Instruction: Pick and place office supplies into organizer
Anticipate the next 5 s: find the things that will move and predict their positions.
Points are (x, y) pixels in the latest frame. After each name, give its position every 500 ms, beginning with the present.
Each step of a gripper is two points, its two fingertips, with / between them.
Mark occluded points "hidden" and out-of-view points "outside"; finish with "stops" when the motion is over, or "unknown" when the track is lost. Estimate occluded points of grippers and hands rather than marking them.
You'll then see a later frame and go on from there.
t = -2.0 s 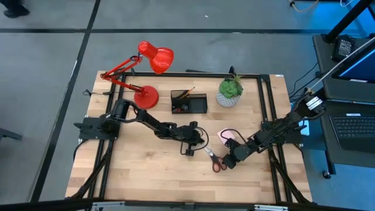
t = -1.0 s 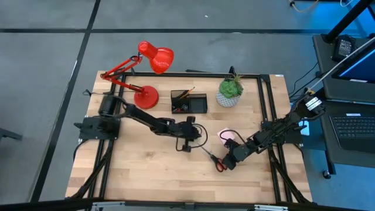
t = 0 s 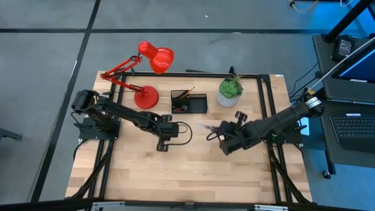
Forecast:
red-handled scissors: (216, 130) (206, 101) (195, 91) (188, 92) (186, 93) (185, 94) stops
robot's left gripper: (172, 136)/(172, 136) (163, 142)/(163, 142) (159, 142)/(159, 143) (158, 146)/(158, 147) (159, 145)/(159, 145) stops
robot's right gripper: (226, 128)/(226, 128) (216, 90)/(216, 89) (204, 81)/(203, 81) (195, 80)/(195, 79) (191, 84)/(190, 83) (191, 85)/(190, 85) (191, 85)/(190, 84) (191, 85)/(189, 84) (191, 86)/(188, 84) (192, 88)/(187, 84) (191, 99)/(191, 93)

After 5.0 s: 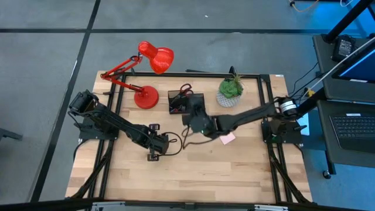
pink sticky note pad: (226, 136) hidden hidden (226, 136) (226, 136) (226, 136) (225, 136) (218, 138) (210, 140) (204, 142) (204, 142)
robot's left gripper: (160, 144)/(160, 144) (162, 146)/(162, 146) (156, 140)/(156, 140) (153, 137)/(153, 137) (153, 136)/(153, 136) (153, 136)/(153, 136) (153, 136)/(153, 136) (154, 136)/(154, 137) (164, 138)/(164, 141) (179, 143)/(178, 147) (189, 143)/(187, 147)
robot's right gripper: (191, 99)/(191, 93) (199, 129)/(199, 121) (212, 137)/(213, 128) (224, 131)/(229, 123) (228, 134)/(233, 130) (230, 134)/(232, 132) (231, 133)/(232, 132) (221, 136)/(221, 136) (212, 139)/(212, 139) stops

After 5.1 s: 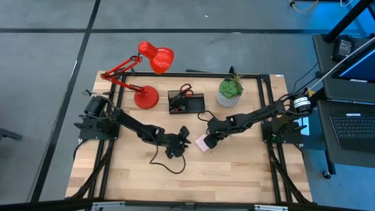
pink sticky note pad: (204, 142) (204, 143) (203, 143) (203, 143) (203, 142) (203, 142) (202, 138) (199, 128) (197, 124) stops
robot's left gripper: (190, 143)/(188, 146) (195, 140)/(192, 143) (197, 141)/(195, 144) (198, 139)/(196, 142) (198, 139)/(197, 141) (198, 140)/(197, 140) (194, 139)/(194, 139) (195, 128)/(195, 129) (190, 126)/(190, 127) (188, 122)/(188, 122) (191, 121)/(191, 122)
robot's right gripper: (211, 140)/(211, 140) (211, 141)/(211, 140) (209, 141)/(209, 141) (209, 140)/(209, 140) (209, 140)/(209, 140) (207, 140)/(207, 140) (206, 138)/(208, 134) (203, 128)/(205, 121) (201, 118)/(204, 111) (201, 125)/(202, 117) (200, 126)/(201, 118)

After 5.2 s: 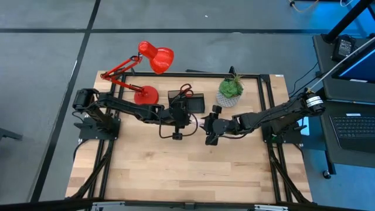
pink sticky note pad: (197, 123) (197, 122) (200, 118) (202, 112) (200, 105) (197, 103) stops
robot's left gripper: (191, 121)/(191, 122) (192, 120)/(192, 121) (190, 121)/(190, 124) (174, 119)/(174, 124) (168, 120)/(168, 124) (164, 122)/(164, 126) stops
robot's right gripper: (200, 126)/(202, 119) (201, 124)/(201, 122) (201, 122)/(201, 122) (204, 110)/(204, 110) (204, 107)/(204, 106) (200, 104)/(200, 104) (197, 104)/(197, 103) stops

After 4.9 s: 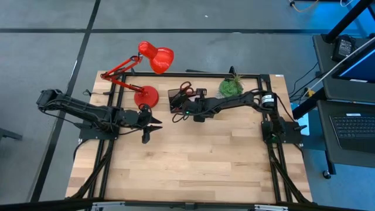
robot's left gripper: (162, 123)/(162, 127) (162, 124)/(162, 128) (162, 124)/(162, 128) (162, 124)/(162, 128) (161, 123)/(161, 127) (149, 116)/(148, 120) (143, 113)/(142, 118) (142, 118)/(140, 122) (144, 122)/(143, 126) (146, 121)/(144, 126) (146, 109)/(146, 113)
robot's right gripper: (198, 101)/(198, 100) (197, 103)/(198, 101) (199, 105)/(199, 101) (199, 114)/(199, 110) (202, 116)/(203, 112) (219, 116)/(220, 111) (230, 114)/(230, 110) (234, 119)/(234, 115) (236, 119)/(236, 115) (236, 121)/(236, 116) (237, 113)/(238, 108)

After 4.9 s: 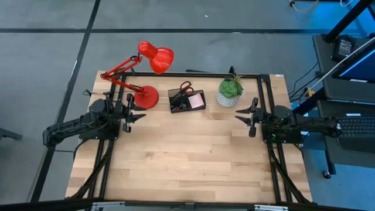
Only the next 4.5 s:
robot's left gripper: (147, 111)/(146, 115) (146, 103)/(146, 107) stops
robot's right gripper: (236, 116)/(237, 111) (239, 104)/(240, 99) (241, 98)/(243, 94) (238, 101)/(240, 97) stops

